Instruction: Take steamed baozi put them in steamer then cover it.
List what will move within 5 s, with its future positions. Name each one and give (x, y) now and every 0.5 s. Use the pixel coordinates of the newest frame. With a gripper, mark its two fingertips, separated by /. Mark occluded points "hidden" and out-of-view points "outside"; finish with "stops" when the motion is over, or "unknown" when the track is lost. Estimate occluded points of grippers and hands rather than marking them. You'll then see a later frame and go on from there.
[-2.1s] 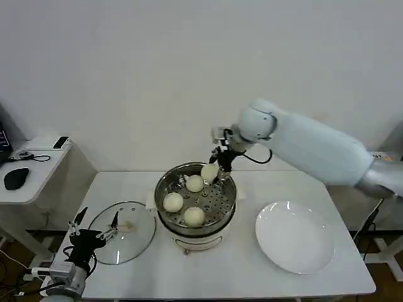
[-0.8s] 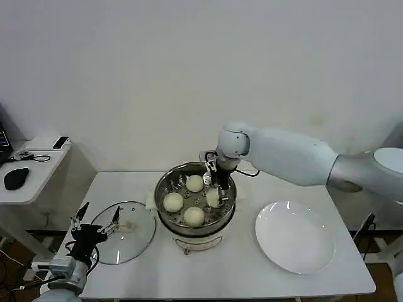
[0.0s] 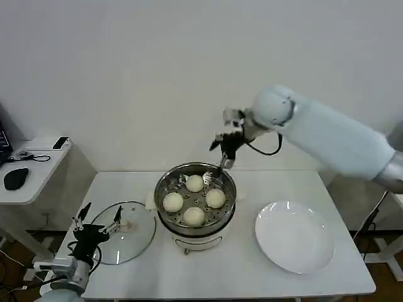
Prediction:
robot's left gripper: (93, 200)/(120, 203) (97, 207)/(123, 210) (94, 212)/(120, 215) (88, 211)/(116, 216) (90, 215)/(112, 225) (109, 219)/(118, 232) (115, 219)/(120, 233) (116, 212)/(119, 226) (117, 209)/(120, 222) (116, 207)/(120, 219) (118, 214)/(118, 214)
robot's right gripper: (209, 173)/(207, 152) (219, 109)/(231, 86) (254, 122)/(275, 109) (270, 176)/(291, 170) (274, 195)/(295, 191) (272, 198)/(294, 194) (272, 199)/(294, 196) (273, 201)/(295, 198) (273, 202)/(296, 199) (273, 204)/(295, 201) (273, 205)/(295, 202)

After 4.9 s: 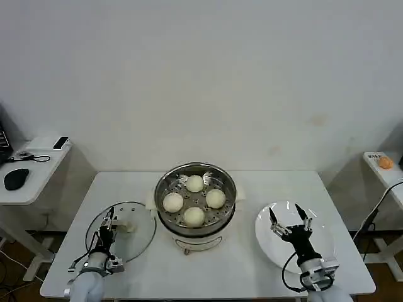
glass lid with cream handle: (121, 233) (120, 233) (115, 230) (115, 218) (115, 206) (115, 194) (160, 190) (187, 187) (195, 190) stops
robot's left gripper: (118, 212)/(119, 215) (118, 217)/(118, 217) (114, 214)/(114, 214) (102, 208)/(102, 208) (76, 192)/(76, 192) (108, 174)/(108, 174) (158, 170)/(158, 170) (184, 166)/(184, 166) (194, 168)/(194, 168) (196, 171)/(196, 171) (196, 173)/(196, 173)
robot's right gripper: (273, 205)/(295, 202) (272, 206)/(294, 203) (274, 202)/(296, 199) (272, 198)/(295, 195) (271, 198)/(293, 195) (285, 200)/(309, 197) (298, 201)/(322, 199) (300, 202)/(324, 201) (298, 203)/(321, 202) stops

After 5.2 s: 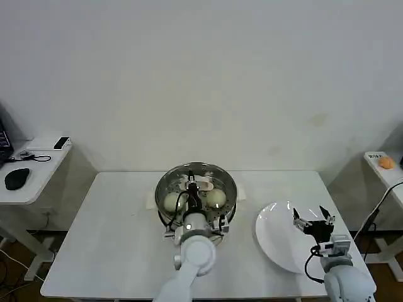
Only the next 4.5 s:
robot's left gripper: (196, 174)/(196, 174) (197, 174)/(197, 174) (196, 165)/(198, 181) (196, 165)/(199, 182) (196, 168)/(199, 185) (183, 171)/(189, 188) (148, 171)/(164, 187) (126, 203)/(148, 212) (108, 220)/(132, 225) (105, 224)/(129, 228)
robot's right gripper: (296, 205)/(319, 204) (296, 206)/(319, 204) (296, 206)/(319, 205) (297, 207)/(319, 206) (297, 207)/(319, 205) (298, 206)/(320, 204) (292, 206)/(314, 205) (278, 213)/(299, 213) (272, 220)/(292, 219) (268, 223)/(288, 220)

